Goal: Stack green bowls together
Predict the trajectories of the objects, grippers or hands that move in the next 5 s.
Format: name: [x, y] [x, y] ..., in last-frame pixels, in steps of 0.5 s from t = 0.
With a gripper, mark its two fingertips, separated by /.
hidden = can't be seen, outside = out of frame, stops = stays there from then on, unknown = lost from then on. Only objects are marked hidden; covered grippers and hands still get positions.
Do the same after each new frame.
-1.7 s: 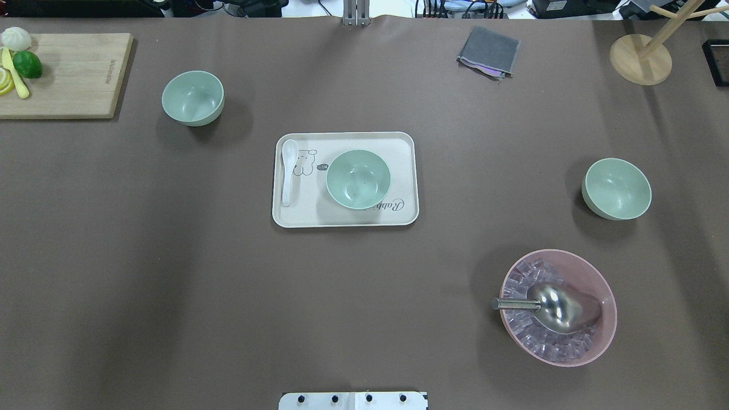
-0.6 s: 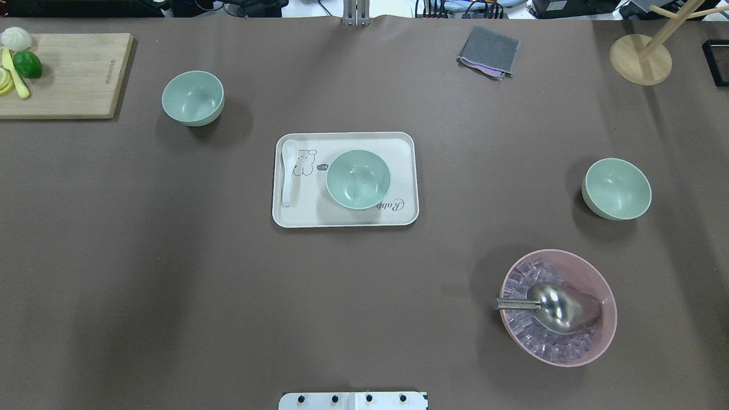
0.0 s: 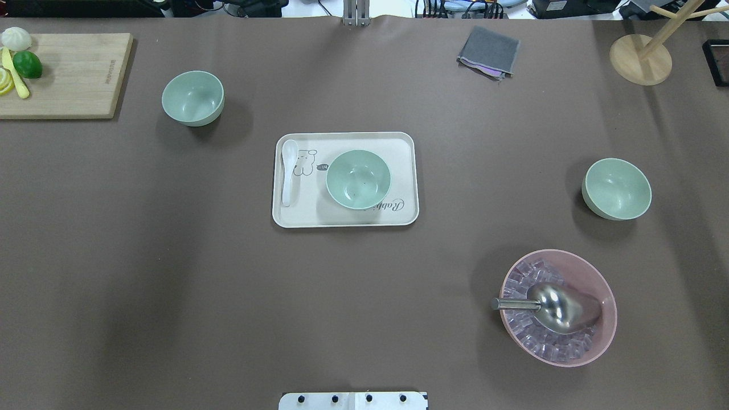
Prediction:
robot's left gripper: outside outside outside [34, 91]/[73, 99] [124, 106]/[157, 109] [152, 106]/[166, 108] [157, 102]/[168, 103] [166, 89]/[177, 90] [160, 82]/[171, 83] [166, 82]/[177, 83] [170, 87]/[180, 88]
robot's right gripper: outside outside outside [694, 143]/outside [677, 146]/[721, 145] [674, 147]/[718, 146] stops

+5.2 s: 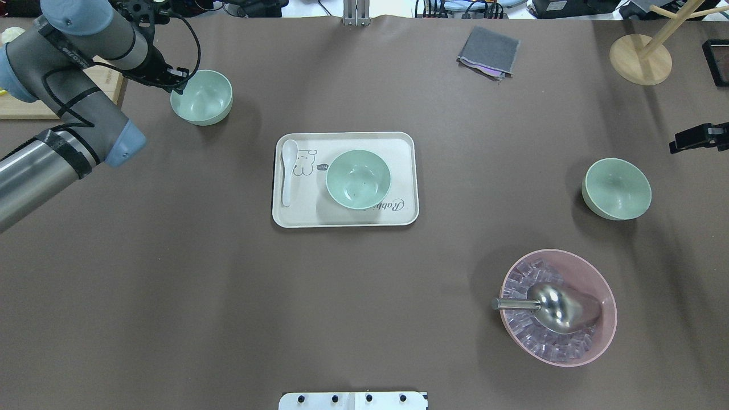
light green bowl: [202, 98] [204, 98] [203, 98] [219, 90] [255, 96] [320, 129] [356, 153] [360, 156] [364, 160] [361, 165] [358, 169]
robot's left gripper: [173, 90]/[182, 91] [173, 91]/[180, 92] [176, 91]/[178, 92] [188, 82]/[190, 82] [215, 89]/[217, 89] [291, 133]/[293, 132] [321, 153]/[323, 153] [328, 157]/[330, 157] [329, 161]/[331, 161] [320, 166]/[322, 165] [321, 171]/[323, 170]

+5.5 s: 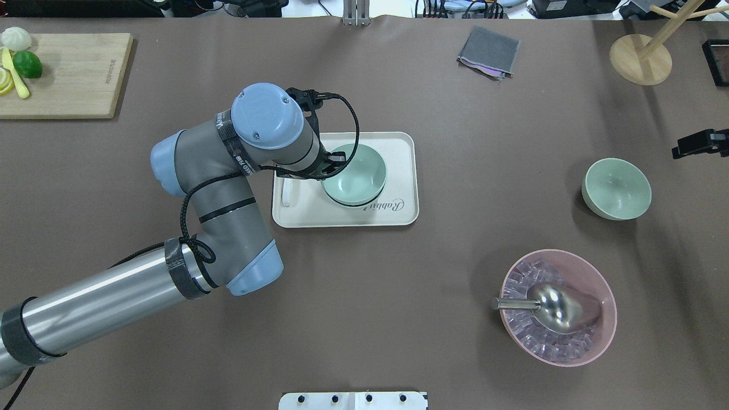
light green bowl: [616, 189] [616, 189] [616, 189] [616, 189] [616, 189] [616, 189] [616, 189] [616, 189] [616, 189] [596, 177] [546, 145]
robot's left gripper: [320, 174]/[322, 174] [320, 178]/[322, 178] [321, 181]/[323, 181] [316, 180]/[336, 178] [228, 156]/[273, 160] [118, 132]/[163, 143] [94, 126]/[140, 138] [93, 126]/[139, 138] [93, 127]/[140, 139] [86, 120]/[133, 132] outside/[15, 108]
robot's right gripper: [674, 155]/[718, 153] [674, 155]/[718, 153] [674, 155]/[718, 154] [674, 156]/[718, 154] [670, 160]/[713, 159] [649, 177]/[690, 176] [635, 193]/[668, 193] [636, 196]/[654, 196] [638, 195]/[649, 195] [630, 186]/[632, 186] [581, 145]/[583, 145]

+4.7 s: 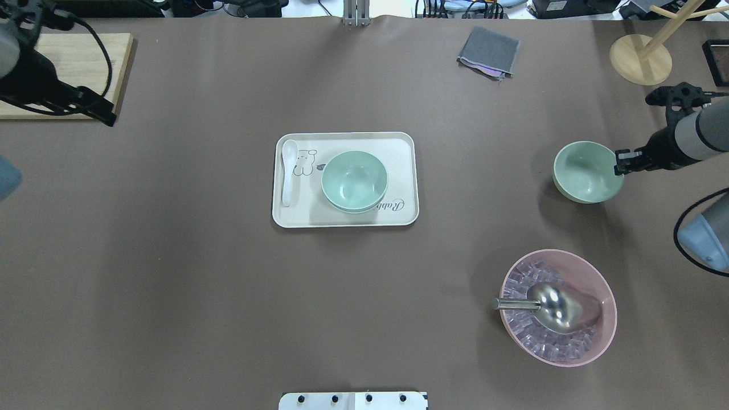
light green bowl: [588, 172] [525, 132] [458, 136] [408, 149] [359, 165] [350, 173] stops
robot's left gripper: [64, 110]/[111, 122] outside outside outside outside stops
robot's right gripper: [617, 174]/[619, 174] [560, 136]/[562, 136] [493, 139]/[495, 140] [428, 165]/[430, 166] [384, 178]/[386, 178] [381, 187]/[383, 188] [384, 187]/[386, 188] [380, 184]/[382, 185] [382, 185]/[383, 186] [382, 184]/[386, 185] [380, 166]/[414, 175]

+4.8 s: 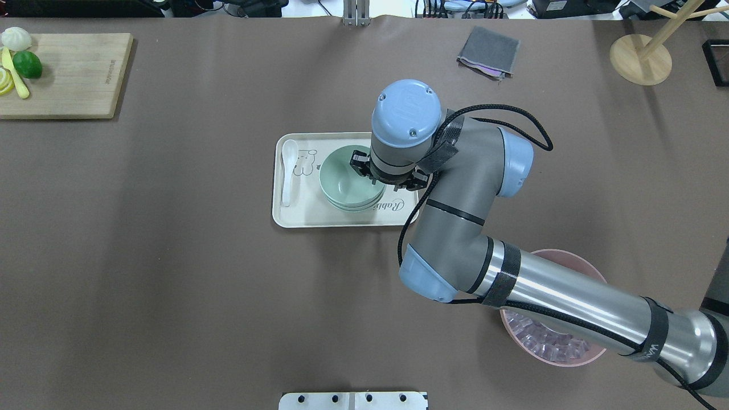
robot's right gripper: [375, 177]/[399, 184] [410, 145]/[454, 152] [493, 130]/[538, 132] [622, 153]/[670, 147] outside outside outside outside stops

